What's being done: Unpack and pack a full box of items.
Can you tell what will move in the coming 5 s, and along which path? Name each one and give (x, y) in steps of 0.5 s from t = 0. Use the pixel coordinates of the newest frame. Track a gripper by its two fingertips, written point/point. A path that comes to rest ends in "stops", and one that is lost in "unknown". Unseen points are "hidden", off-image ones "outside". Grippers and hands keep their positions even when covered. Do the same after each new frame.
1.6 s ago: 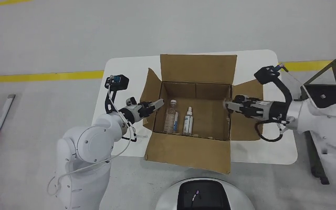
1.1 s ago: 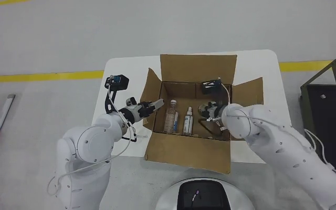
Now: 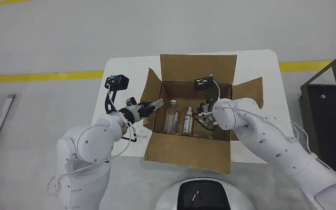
brown cardboard box: (195, 111) (195, 111) (195, 111) (195, 111) (200, 111) (206, 110) (211, 110) stops
clear plastic water bottle: (171, 118) (171, 118) (171, 118) (171, 118) (176, 117) (182, 117) (190, 117) stops
small white spray bottle: (188, 122) (188, 122) (188, 122) (188, 122) (193, 121) (199, 121) (207, 121) stops
round metal flange: (204, 121) (204, 121) (204, 121) (204, 121) (208, 120) (213, 119) (217, 119) stops
robot's left gripper: (134, 103)/(165, 102) (134, 103)/(165, 102) (134, 103)/(165, 102) (134, 103)/(165, 102) (134, 103)/(165, 102) (134, 103)/(165, 102) (134, 103)/(165, 102) (134, 103)/(165, 102) (135, 103)/(164, 101) (152, 100)/(153, 100) (156, 100)/(156, 100)
robot's right gripper: (196, 108)/(209, 106) (258, 64)/(258, 64) (272, 92)/(270, 101) (272, 93)/(272, 102) (254, 103)/(255, 107) (270, 103)/(270, 103) (295, 82)/(294, 97) (269, 94)/(270, 97) (234, 108)/(234, 108) (235, 106)/(235, 106) (243, 99)/(243, 99)

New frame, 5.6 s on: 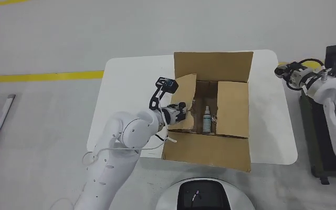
robot's left gripper: (186, 109)/(187, 109) (188, 115)/(188, 115) (180, 113)/(189, 115) (157, 108)/(186, 113) (141, 109)/(170, 111) (139, 110)/(168, 116) (122, 111)/(152, 129) (122, 114)/(147, 136) (146, 124)/(163, 153) (158, 116)/(178, 147) (155, 95)/(180, 122)
robot's right gripper: (278, 67)/(278, 67) (256, 59)/(256, 59) (244, 60)/(244, 61) (239, 70)/(239, 70) (232, 85)/(232, 85) (229, 91)/(229, 91) (227, 92)/(227, 92) (226, 94)/(227, 94) (227, 95)/(227, 95) (231, 86)/(231, 86) (246, 76)/(246, 76)

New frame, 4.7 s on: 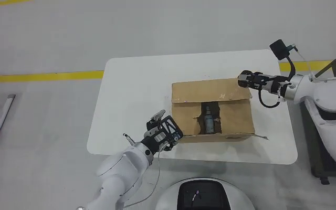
robot's left gripper: (159, 109)/(182, 140) (154, 91)/(178, 116) (152, 91)/(176, 115) (136, 94)/(160, 118) (146, 102)/(167, 124) (153, 102)/(176, 121) (164, 106)/(167, 108) (156, 105)/(163, 110) (148, 98)/(160, 106) (154, 86)/(171, 100) (152, 85)/(179, 108)
robot's right gripper: (237, 78)/(238, 78) (240, 85)/(240, 85) (223, 98)/(223, 98) (221, 101)/(221, 101) (219, 101)/(219, 101) stops

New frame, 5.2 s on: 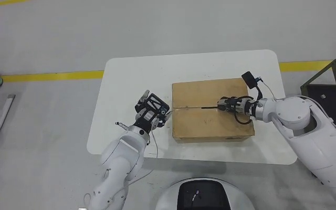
robot's left gripper: (144, 91)/(173, 114) (143, 98)/(170, 119) (152, 107)/(175, 122) (160, 103)/(184, 119) (164, 103)/(175, 109) (163, 102)/(164, 102) (167, 98)/(167, 98) (183, 89)/(198, 102) (182, 84)/(209, 109) (191, 86)/(216, 113) (198, 95)/(224, 124)
robot's right gripper: (218, 103)/(218, 103) (218, 104)/(218, 105) (218, 105)/(218, 105) (217, 105)/(217, 105) (218, 104)/(218, 104) (218, 103)/(218, 103) (218, 103)/(218, 103) (219, 103)/(219, 103) (229, 94)/(229, 94) (261, 80)/(267, 88) (259, 83)/(265, 91)

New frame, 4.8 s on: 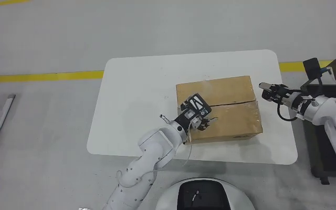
robot's left gripper: (193, 92)/(218, 121) (211, 99)/(235, 131) (224, 99)/(248, 135) (187, 84)/(219, 114) (145, 85)/(181, 103) (146, 85)/(181, 103) (146, 85)/(181, 103) (146, 85)/(181, 103) (146, 85)/(181, 103) (148, 87)/(183, 105) (154, 89)/(182, 104)
robot's right gripper: (259, 84)/(265, 92) (269, 82)/(274, 90) (271, 89)/(276, 97) (255, 85)/(268, 101) (251, 89)/(266, 104) (235, 82)/(257, 100) (227, 90)/(241, 97) (231, 84)/(231, 85) (234, 73)/(234, 73) (240, 83)/(240, 84) (243, 85)/(243, 85)

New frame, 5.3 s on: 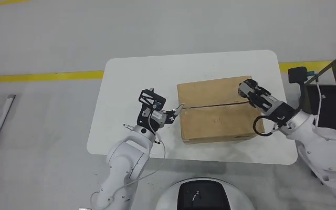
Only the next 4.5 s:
brown cardboard box: (219, 110) (219, 110) (219, 110) (219, 110) (222, 111) (225, 113) stops
robot's left gripper: (150, 89)/(185, 107) (172, 93)/(181, 97) (185, 97)/(185, 97) (186, 95)/(186, 95) (181, 93)/(183, 94) (187, 98)/(187, 99) (183, 99)/(184, 99) (188, 101)/(189, 101) (199, 107)/(200, 108) (202, 110)/(202, 111)
robot's right gripper: (239, 84)/(239, 84) (241, 90)/(241, 90) (246, 92)/(246, 92) (247, 98)/(248, 98) (250, 96)/(250, 96) (249, 100)/(249, 100) (251, 89)/(251, 89) (253, 91)/(254, 91) stops

